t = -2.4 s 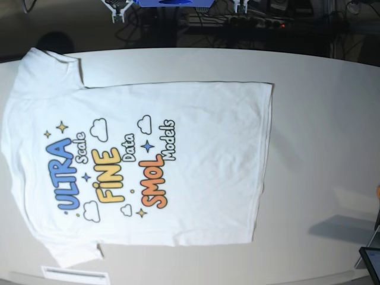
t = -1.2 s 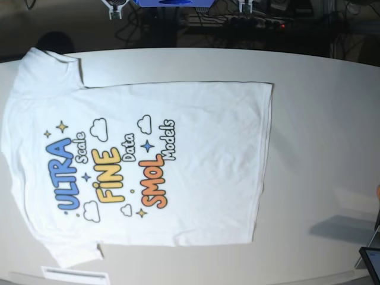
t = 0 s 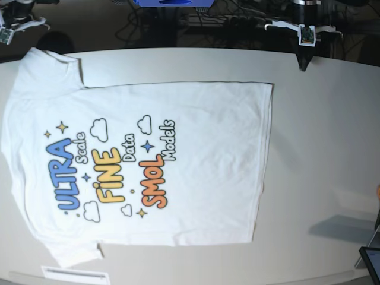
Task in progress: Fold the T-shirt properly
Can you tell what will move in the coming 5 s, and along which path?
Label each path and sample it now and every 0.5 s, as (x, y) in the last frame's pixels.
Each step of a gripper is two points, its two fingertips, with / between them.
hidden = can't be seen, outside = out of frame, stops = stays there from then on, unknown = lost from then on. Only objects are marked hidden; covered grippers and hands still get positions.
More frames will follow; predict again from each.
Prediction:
robot's left gripper: (303, 66)/(302, 66) (303, 85)/(303, 85) (304, 89)/(304, 89) (304, 89)/(304, 89) (304, 89)/(304, 89) (304, 89)/(304, 89) (312, 88)/(297, 90) (280, 85)/(265, 87) (275, 89)/(262, 92) (257, 93)/(243, 95) (250, 89)/(249, 89)
robot's right gripper: (14, 42)/(13, 41) (18, 83)/(18, 83) (14, 75)/outside (30, 72)/(11, 65) (34, 75)/(16, 67) (45, 83)/(27, 77) (42, 79)/(41, 79) (43, 79)/(42, 79) (42, 79)/(42, 79) (42, 79)/(42, 78) (41, 73)/(40, 73)

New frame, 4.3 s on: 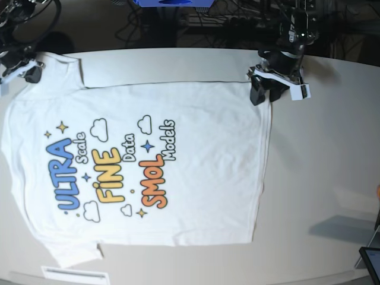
white printed T-shirt: (134, 162) (134, 157) (133, 153) (135, 152) (138, 156) (140, 165) (141, 171) (141, 176) stops
robot's left gripper: (264, 94)/(250, 96) (251, 91)/(249, 92) (247, 86)/(247, 86) (268, 88)/(268, 88) (272, 109)/(272, 109) (274, 126)/(274, 126) (275, 134)/(275, 135) (276, 145)/(276, 145) (278, 163)/(277, 164) (310, 177)/(305, 192) (297, 137)/(292, 139)
robot's right gripper: (42, 79)/(42, 79) (42, 78)/(42, 78) (37, 64)/(37, 64) (19, 82)/(18, 82) (28, 106)/(27, 106) (31, 122)/(30, 122) (33, 134)/(32, 134) (39, 144)/(38, 144) (38, 152)/(37, 152) (40, 167)/(20, 170) (46, 125)/(22, 133)

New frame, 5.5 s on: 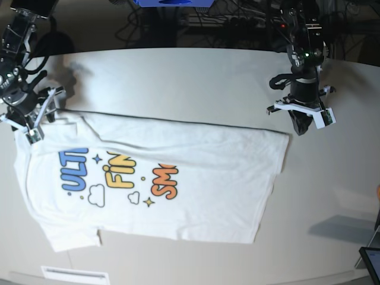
robot's left gripper: (295, 129)/(295, 129) (296, 125)/(296, 125) (296, 125)/(296, 125) (295, 125)/(295, 125) (295, 121)/(294, 121) (293, 121)/(293, 121) (298, 143)/(298, 143) (299, 153)/(276, 158) (275, 171)/(251, 173) (257, 161)/(234, 161) (257, 143)/(234, 142)
robot's right gripper: (56, 120)/(38, 128) (63, 116)/(41, 125) (59, 125)/(42, 132) (59, 128)/(58, 129) (69, 152)/(67, 153) (77, 172)/(65, 179) (64, 162)/(59, 165) (51, 139)/(51, 140) (61, 140)/(56, 142) (68, 135)/(54, 141) (69, 130)/(55, 136)

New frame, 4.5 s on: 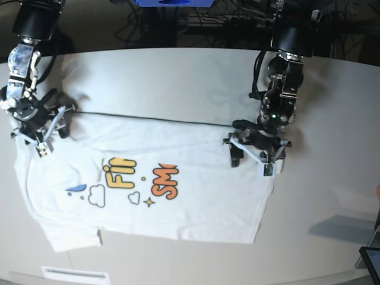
white printed T-shirt: (142, 178) (143, 174) (143, 170) (143, 162) (142, 151) (141, 147) (141, 147) (141, 147) (141, 144) (143, 137) (140, 132)
robot's left gripper: (257, 161)/(234, 161) (257, 143)/(234, 142) (256, 128)/(233, 127) (258, 107)/(234, 104) (252, 93)/(228, 90) (262, 75)/(237, 74) (250, 95)/(234, 95) (273, 114)/(257, 118) (271, 92)/(255, 96) (270, 76)/(255, 78) (271, 74)/(256, 76)
robot's right gripper: (68, 135)/(54, 141) (69, 130)/(55, 136) (66, 128)/(52, 132) (65, 116)/(50, 122) (61, 102)/(46, 107) (60, 100)/(46, 105) (60, 99)/(46, 104) (60, 99)/(46, 104) (60, 99)/(46, 104) (59, 93)/(44, 98) (54, 88)/(38, 92)

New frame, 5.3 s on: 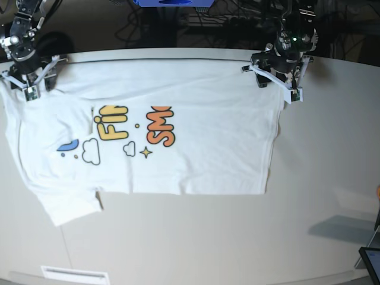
white printed T-shirt: (138, 129) (138, 128) (137, 126) (133, 123) (128, 121) (128, 121) (131, 125) stops
robot's left gripper: (271, 75)/(256, 78) (271, 73)/(256, 75) (266, 71)/(250, 73) (262, 72)/(247, 74) (260, 72)/(244, 74) (260, 70)/(244, 71) (259, 70)/(243, 72) (259, 74)/(243, 76) (261, 89)/(245, 91) (305, 143)/(288, 147) (313, 153)/(297, 157)
robot's right gripper: (53, 82)/(38, 86) (53, 81)/(38, 85) (53, 80)/(38, 84) (49, 79)/(33, 83) (41, 75)/(25, 80) (37, 91)/(21, 95) (42, 96)/(27, 100) (41, 99)/(26, 103) (32, 121)/(16, 126) (13, 165)/outside (31, 185)/(15, 190)

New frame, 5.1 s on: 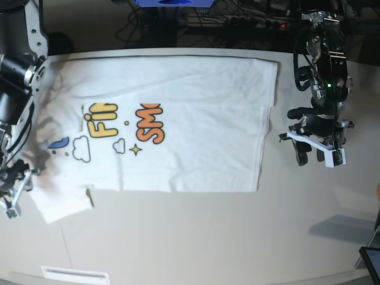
robot's left gripper: (313, 154)/(297, 157) (312, 153)/(295, 156) (312, 148)/(295, 151) (312, 148)/(295, 151) (312, 148)/(296, 151) (311, 146)/(295, 149) (311, 144)/(295, 147) (317, 146)/(301, 151) (304, 173)/(278, 188) (270, 185)/(247, 196) (258, 191)/(232, 198)
robot's right gripper: (32, 188)/(16, 192) (32, 188)/(17, 190) (40, 179)/(25, 181) (21, 188)/(6, 189) (30, 179)/(11, 180) (34, 176)/(16, 177) (41, 179)/(22, 180) (32, 179)/(30, 180) stops

